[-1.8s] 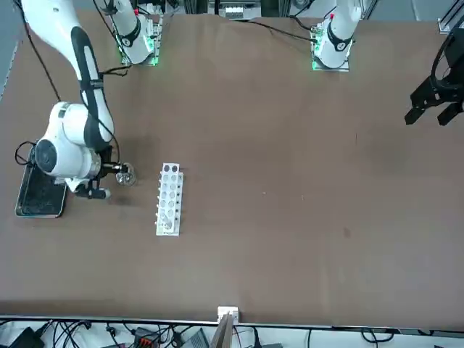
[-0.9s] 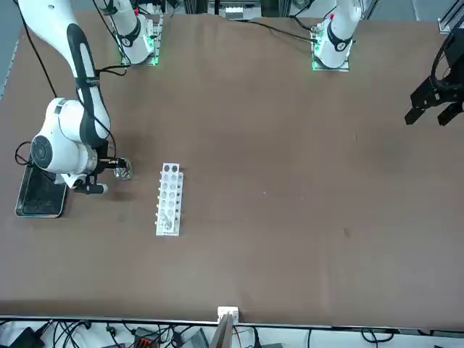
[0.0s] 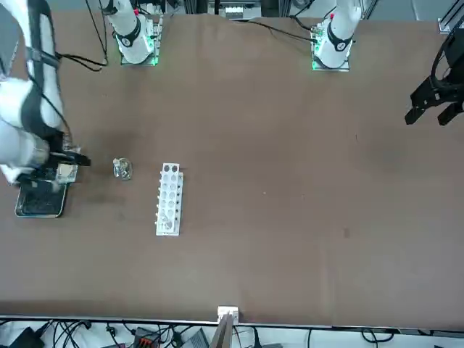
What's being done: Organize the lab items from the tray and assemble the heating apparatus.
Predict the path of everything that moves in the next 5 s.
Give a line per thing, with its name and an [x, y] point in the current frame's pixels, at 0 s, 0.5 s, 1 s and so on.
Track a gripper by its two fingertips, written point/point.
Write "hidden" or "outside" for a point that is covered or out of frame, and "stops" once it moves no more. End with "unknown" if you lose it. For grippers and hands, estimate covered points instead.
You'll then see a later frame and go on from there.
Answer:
left gripper: [91, 164]/[90, 159] [58, 158]/[58, 152] [37, 157]/[39, 151] [30, 160]/[33, 155] [30, 167]/[33, 162] [30, 170]/[33, 165] [31, 170]/[34, 165] [34, 172]/[37, 167] stops

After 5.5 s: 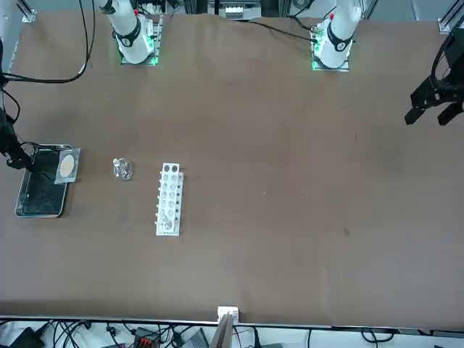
black metal tripod stand: [35, 159] [35, 159] [35, 159] [35, 159] [34, 161] [32, 163] [31, 166] [28, 167] [51, 168] [80, 167] [98, 163]
left gripper: [33, 172]/[35, 170] [34, 172]/[36, 170] [35, 172]/[37, 170] [35, 172]/[37, 170] [33, 172]/[36, 170] [30, 174]/[33, 171] [29, 176]/[31, 173] [29, 179]/[31, 176] [54, 182]/[56, 178] [85, 181]/[88, 178] [105, 175]/[107, 172]

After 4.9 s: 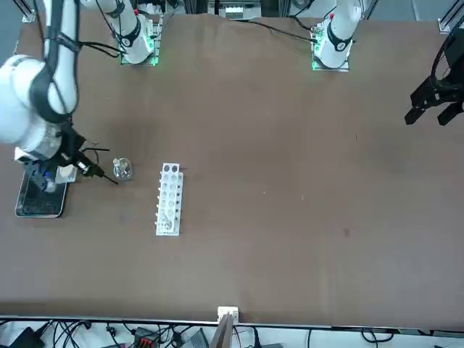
black metal tripod stand: [96, 164] [105, 159] [107, 162] [113, 165] [116, 165] [117, 166] stops
left gripper: [102, 177]/[104, 173] [113, 171]/[115, 167] [114, 173]/[116, 170] [120, 175]/[123, 173] [123, 175]/[125, 173] [123, 176]/[125, 173] [123, 178]/[126, 174] [119, 179]/[122, 175] [109, 180]/[112, 175] [98, 181]/[102, 175] [81, 183]/[85, 177]

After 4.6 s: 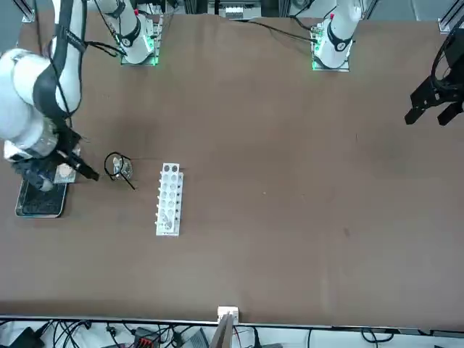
left gripper: [96, 181]/[99, 175] [77, 183]/[80, 178] [58, 185]/[60, 180] [47, 187]/[49, 182] [60, 189]/[62, 183] [74, 187]/[75, 181] [80, 184]/[80, 178] [78, 180]/[78, 174] [75, 176]/[75, 170] stops

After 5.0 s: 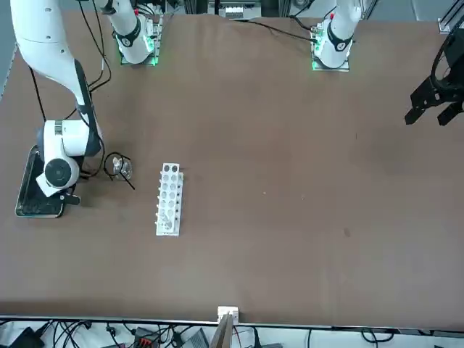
wire gauze with white center: hidden hidden hidden hidden hidden hidden hidden hidden [45, 178] [63, 176] [84, 171]
left gripper: [73, 173]/[73, 167] [74, 173]/[74, 169] [74, 173]/[74, 170] [72, 171]/[72, 169] [70, 170]/[70, 168] [65, 170]/[65, 168] [52, 171]/[52, 169] [45, 174]/[45, 171] [40, 177]/[40, 174] [64, 176]/[64, 173] [90, 172]/[90, 169]

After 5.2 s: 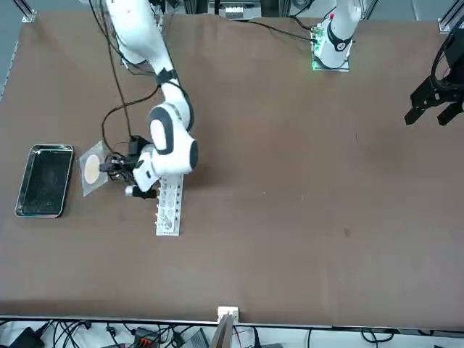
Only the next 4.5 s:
wire gauze with white center: [93, 168] [98, 169] [103, 168] [106, 166] [110, 163] [113, 162] stops
left gripper: [99, 169]/[99, 166] [105, 169]/[105, 167] [110, 169]/[110, 166] [113, 167]/[113, 164] [117, 165]/[117, 162] [120, 163]/[120, 160] [121, 162]/[121, 159] stops

